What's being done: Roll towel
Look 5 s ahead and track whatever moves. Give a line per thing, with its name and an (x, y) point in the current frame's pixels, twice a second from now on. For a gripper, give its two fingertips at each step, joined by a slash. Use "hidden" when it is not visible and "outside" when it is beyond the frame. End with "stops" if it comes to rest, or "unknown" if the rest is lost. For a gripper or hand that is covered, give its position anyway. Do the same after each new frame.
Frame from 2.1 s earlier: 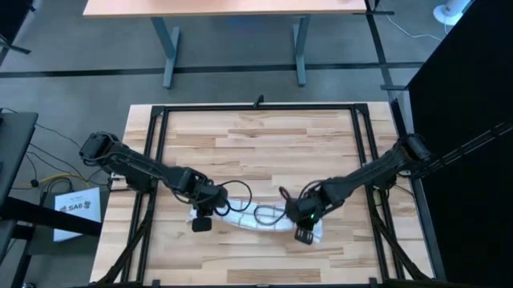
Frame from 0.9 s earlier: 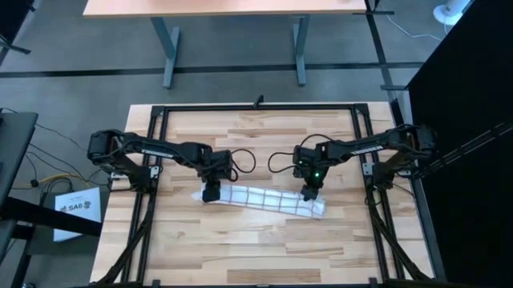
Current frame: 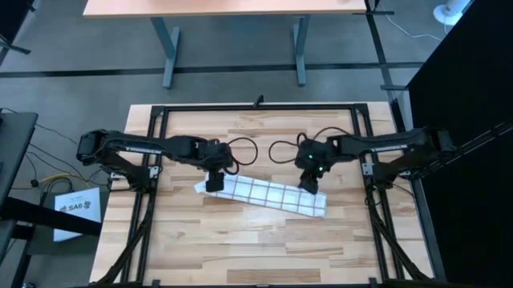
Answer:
white checkered towel: (263, 194) (263, 194) (263, 193) (260, 193) (256, 191) (257, 190) (257, 180) (256, 174) stops
robot's left gripper: (224, 164)/(225, 174) (222, 178)/(221, 188) (214, 180)/(213, 189) (212, 180)/(213, 189) (216, 175)/(217, 185) (213, 183)/(214, 192) (213, 179)/(215, 188) (215, 172)/(217, 181) (212, 178)/(214, 187) (224, 186)/(225, 193) (223, 188)/(223, 188)
robot's right gripper: (299, 187)/(301, 180) (303, 201)/(306, 192) (315, 204)/(317, 195) (326, 208)/(328, 199) (310, 204)/(312, 195) (312, 207)/(314, 198) (315, 193)/(316, 184) (317, 176)/(317, 167) (314, 172)/(315, 163) (317, 183)/(318, 174) (312, 176)/(312, 176)

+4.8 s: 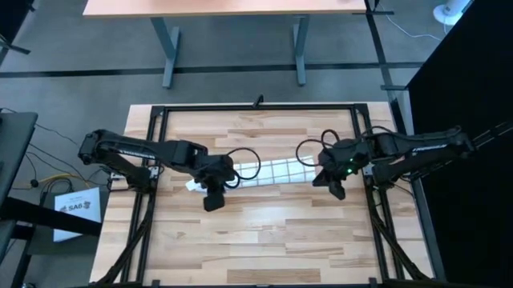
robot's left gripper: (225, 192)/(225, 192) (208, 172)/(208, 172) (194, 174)/(194, 174) (197, 184)/(197, 184) (199, 186)/(199, 186) (199, 187)/(199, 187) (204, 189)/(204, 189) (207, 183)/(207, 183) (201, 177)/(201, 177) stops
robot's right gripper: (314, 184)/(314, 183) (325, 155)/(325, 155) (357, 145)/(357, 145) (354, 147)/(354, 147) (339, 153)/(339, 153) (334, 154)/(334, 154) (322, 163)/(322, 163) (321, 165)/(321, 165) stops

